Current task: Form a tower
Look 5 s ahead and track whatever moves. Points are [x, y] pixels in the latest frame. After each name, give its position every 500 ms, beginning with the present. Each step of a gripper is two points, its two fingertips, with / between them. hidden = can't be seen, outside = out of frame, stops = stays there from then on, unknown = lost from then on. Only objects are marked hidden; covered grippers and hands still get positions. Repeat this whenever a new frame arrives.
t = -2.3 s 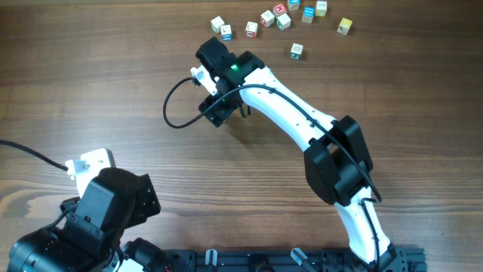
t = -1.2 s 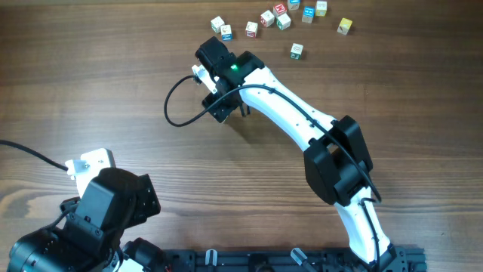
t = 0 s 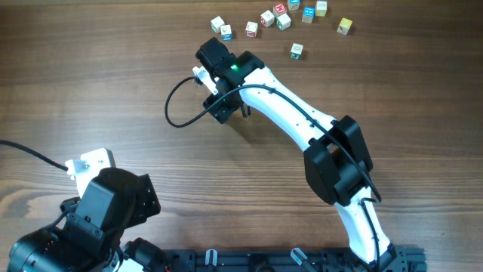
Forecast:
robot's right gripper: [217, 114]/[233, 97] [217, 113]/[234, 96] [218, 113]/[235, 96] [219, 113]/[236, 96] [219, 113]/[236, 96] [219, 113]/[236, 96] [219, 113]/[236, 96] [215, 117]/[237, 95] [204, 85]/[241, 88] [218, 76]/[246, 97] [250, 79]/[251, 79]

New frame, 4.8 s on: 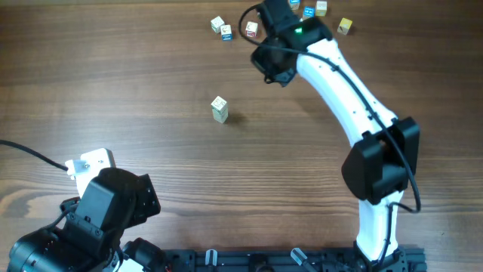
robot's right gripper: [264, 71]/[265, 71] [244, 86]/[245, 86] [238, 97]/[238, 97] [231, 104]/[231, 104] [227, 107]/[227, 107] [227, 110]/[227, 110] [228, 113]/[228, 113] [225, 117]/[225, 117] [224, 118]/[224, 118] stops

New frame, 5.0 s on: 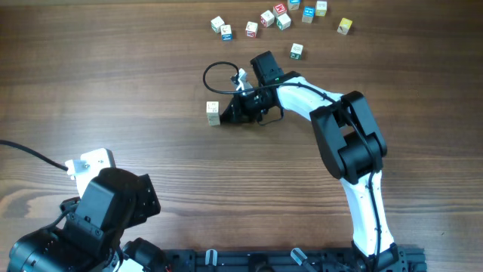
robot's right gripper: [222, 120]/[222, 120] [225, 122]/[225, 122] [249, 102]/[253, 101] [254, 92]/[254, 92] [236, 103]/[236, 103] [231, 104]/[231, 104] [227, 105]/[227, 105] [226, 104]/[226, 104] [223, 105]/[223, 105] stops

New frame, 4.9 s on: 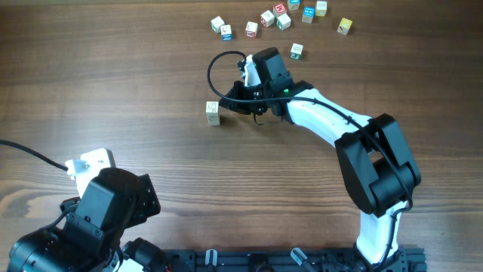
robot's right gripper: [221, 103]/[221, 103] [221, 103]/[221, 103] [221, 103]/[221, 103] [226, 111]/[226, 112] [224, 116]/[224, 116] [222, 117]/[222, 117] [221, 116]/[221, 116] [221, 116]/[221, 116] [282, 106]/[282, 106] [325, 104]/[373, 103] [386, 104]/[447, 105]

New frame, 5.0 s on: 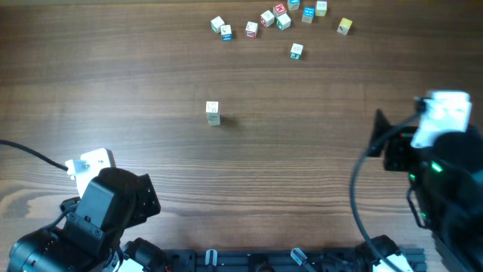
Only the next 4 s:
robot's left gripper: [96, 197]/[146, 182] [96, 197]/[146, 182] [96, 198]/[146, 183] [96, 198]/[146, 183] [88, 203]/[137, 185] [113, 139]/[155, 131] [128, 145]/[168, 144] stops
robot's right gripper: [379, 109]/[438, 109] [362, 134]/[412, 127] [350, 139]/[393, 136] stops

